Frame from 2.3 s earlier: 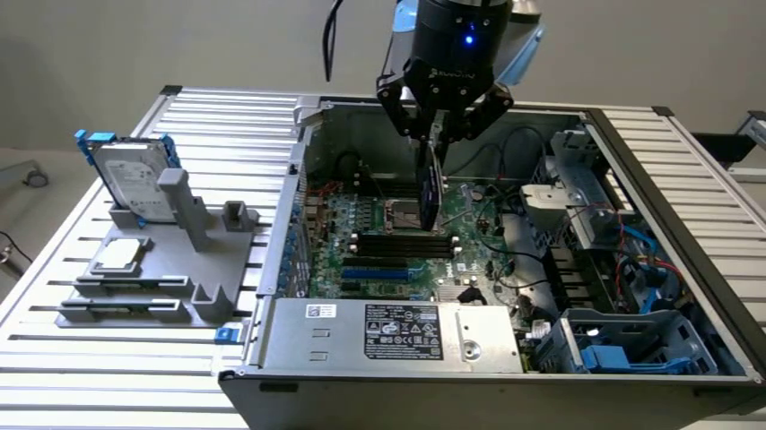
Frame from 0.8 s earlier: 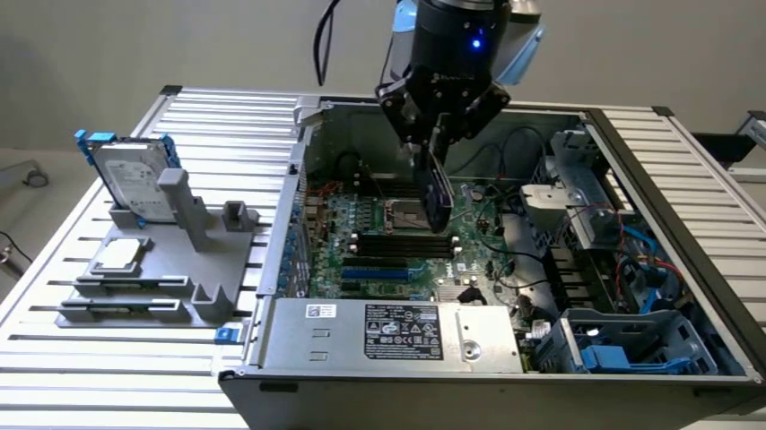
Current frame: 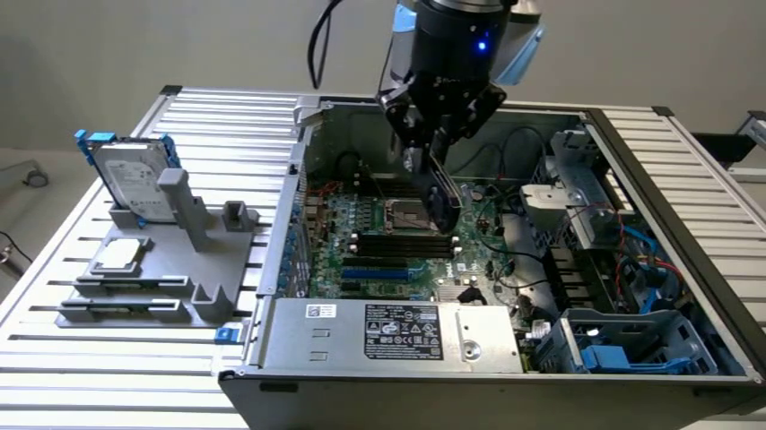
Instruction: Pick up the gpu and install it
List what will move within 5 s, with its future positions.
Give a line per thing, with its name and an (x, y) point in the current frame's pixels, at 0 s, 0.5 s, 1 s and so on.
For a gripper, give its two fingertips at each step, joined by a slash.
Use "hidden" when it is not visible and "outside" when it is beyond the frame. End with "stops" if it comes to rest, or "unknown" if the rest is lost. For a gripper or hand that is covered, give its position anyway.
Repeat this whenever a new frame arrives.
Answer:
gripper: (431, 164)/(418, 167) (431, 165)/(419, 168) (430, 166)/(419, 170) (430, 167)/(419, 172) (429, 168)/(419, 174) (429, 169)/(420, 176) (428, 171)/(421, 178) (428, 172)/(421, 180) stops

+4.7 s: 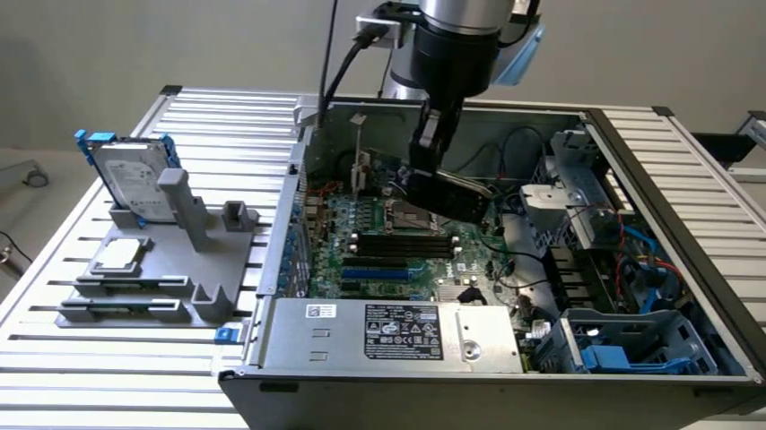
graphics card with black cooler: (423, 184) (422, 186) (421, 187) (421, 190) (420, 195) (419, 204) (415, 214) (409, 222) (401, 228) (391, 233) (388, 235)
gripper: (426, 175)/(423, 184) (425, 175)/(423, 184) (424, 177)/(423, 186) (423, 179)/(424, 189) (422, 185)/(423, 194) (421, 194)/(423, 204) (421, 203)/(422, 214) (418, 211)/(419, 221) (402, 215)/(403, 226) (394, 219)/(395, 230) (390, 222)/(391, 233)

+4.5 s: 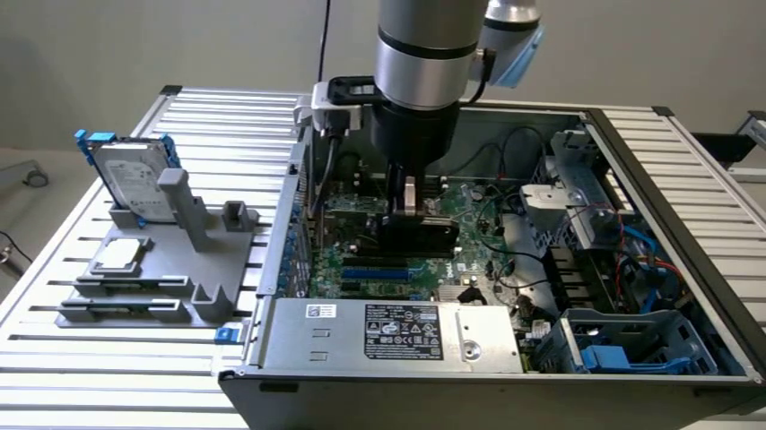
graphics card with black cooler: (391, 233) (388, 235) (385, 236) (382, 239) (378, 241) (375, 243) (373, 245) (372, 247) stops
gripper: (394, 219)/(395, 230) (390, 222)/(391, 233) (390, 223)/(391, 234) (384, 225)/(385, 236) (383, 227)/(384, 238) (381, 232)/(382, 243) (381, 234)/(382, 245) (380, 238)/(381, 249) (379, 240)/(379, 251) stops

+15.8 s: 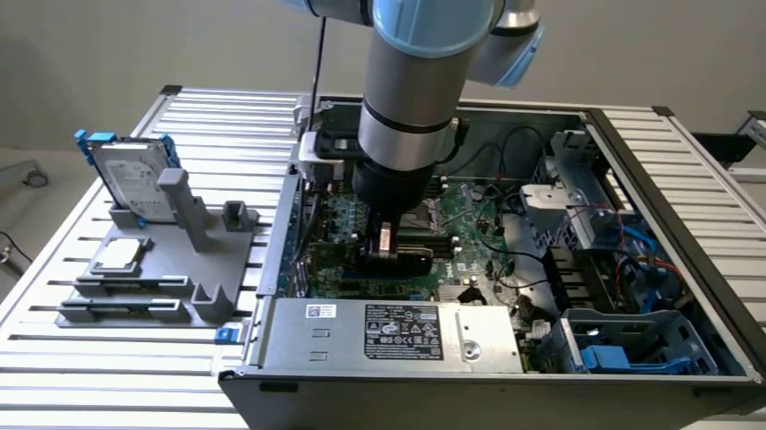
gripper: (372, 250)/(372, 261) (371, 247)/(371, 263) (371, 238)/(371, 266) (371, 228)/(371, 256) (371, 219)/(372, 248) (371, 226)/(371, 240) (371, 231)/(371, 234) stops

